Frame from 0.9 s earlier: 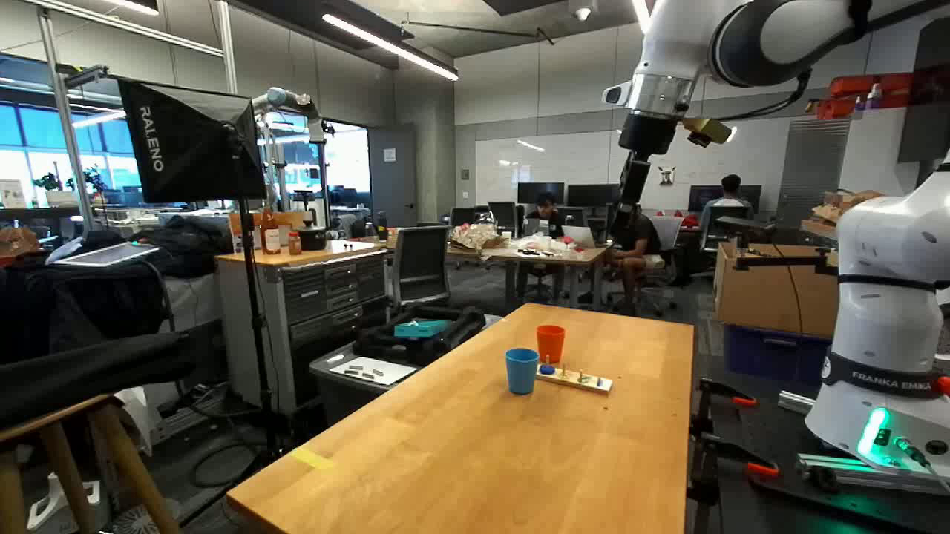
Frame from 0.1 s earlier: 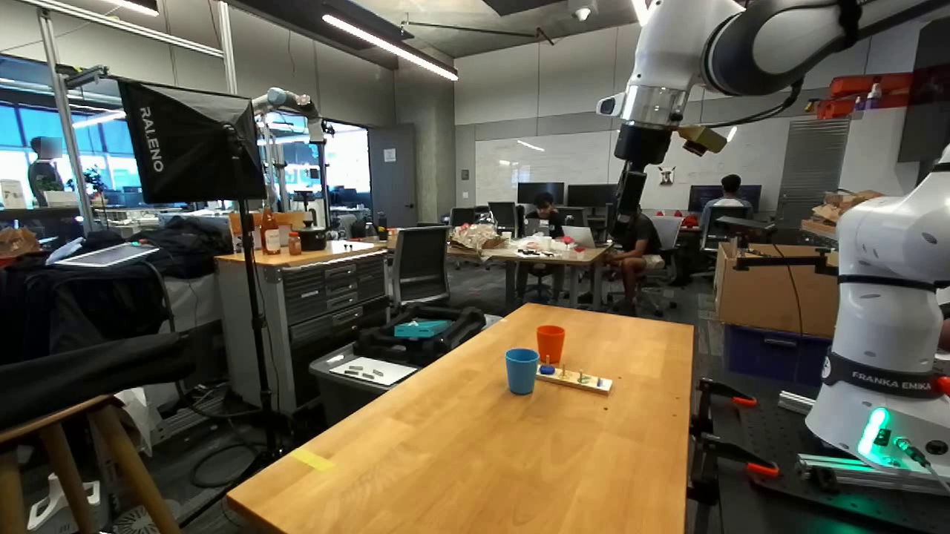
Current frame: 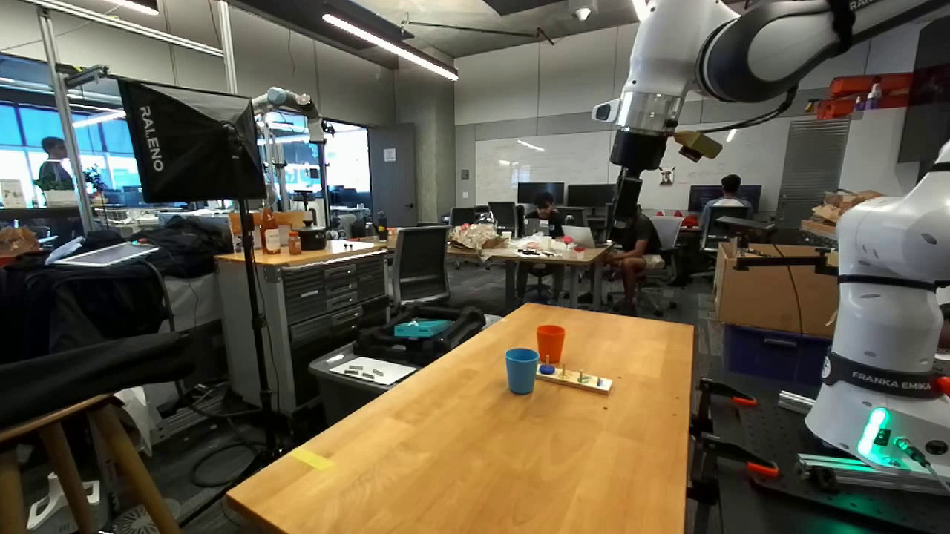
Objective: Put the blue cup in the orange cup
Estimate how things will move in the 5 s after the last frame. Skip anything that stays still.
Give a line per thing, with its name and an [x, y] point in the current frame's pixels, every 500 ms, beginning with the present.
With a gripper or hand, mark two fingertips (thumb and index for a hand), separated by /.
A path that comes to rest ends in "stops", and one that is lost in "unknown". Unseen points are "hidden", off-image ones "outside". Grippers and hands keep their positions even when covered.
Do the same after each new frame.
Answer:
human hand: outside [815, 277]/[809, 276] [805, 279]/[796, 282] [799, 284]/[787, 290] [785, 291]/[773, 297] [785, 287]/[772, 292] [790, 289]/[777, 295] [793, 289]/[781, 295] [791, 285]/[779, 291] [788, 292]/[775, 298] [789, 296]/[775, 302]
gripper: [614, 224]/[615, 239] [579, 266]/[576, 289] [548, 288]/[539, 313] [546, 319]/[534, 344] [536, 344]/[523, 367] [523, 356]/[509, 379] [516, 351]/[502, 374] [517, 355]/[503, 379] [522, 355]/[511, 381] [516, 340]/[503, 364] [517, 349]/[506, 375]

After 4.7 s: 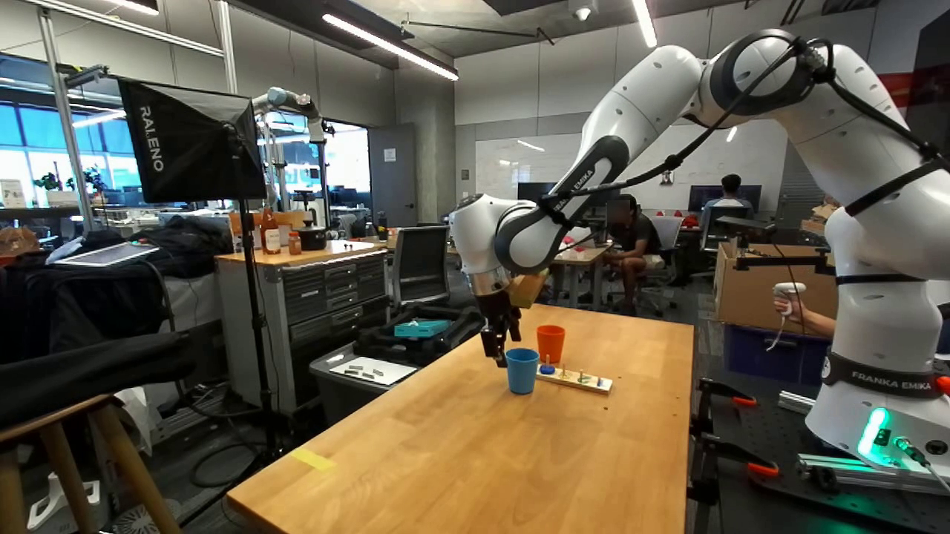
blue cup: [521, 371] [520, 370] [519, 370] [516, 369] [513, 344] [515, 303] [532, 285] [551, 293] [558, 302] [554, 306] [552, 318]
human hand: [787, 295]/[773, 301] [790, 296]/[776, 302] [793, 296]/[779, 302] [796, 289]/[783, 295] outside outside outside outside outside [833, 286]/[825, 291] [832, 285]/[823, 289]
gripper: [516, 340]/[504, 365] [519, 354]/[507, 379] [516, 369]/[510, 384] [512, 375]/[512, 377] [496, 351]/[496, 352] [500, 304]/[499, 305] [525, 289]/[524, 290] [547, 300]/[546, 301] [553, 309]/[552, 310] [549, 312]/[548, 313] [550, 312]/[544, 322]

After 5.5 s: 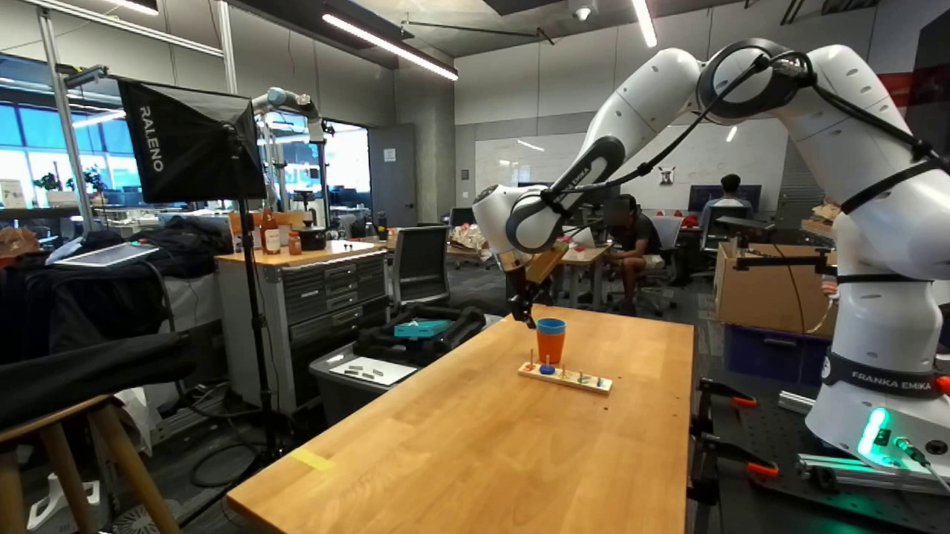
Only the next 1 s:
gripper: [549, 305]/[534, 326] [518, 299]/[501, 316] [494, 286]/[478, 299]

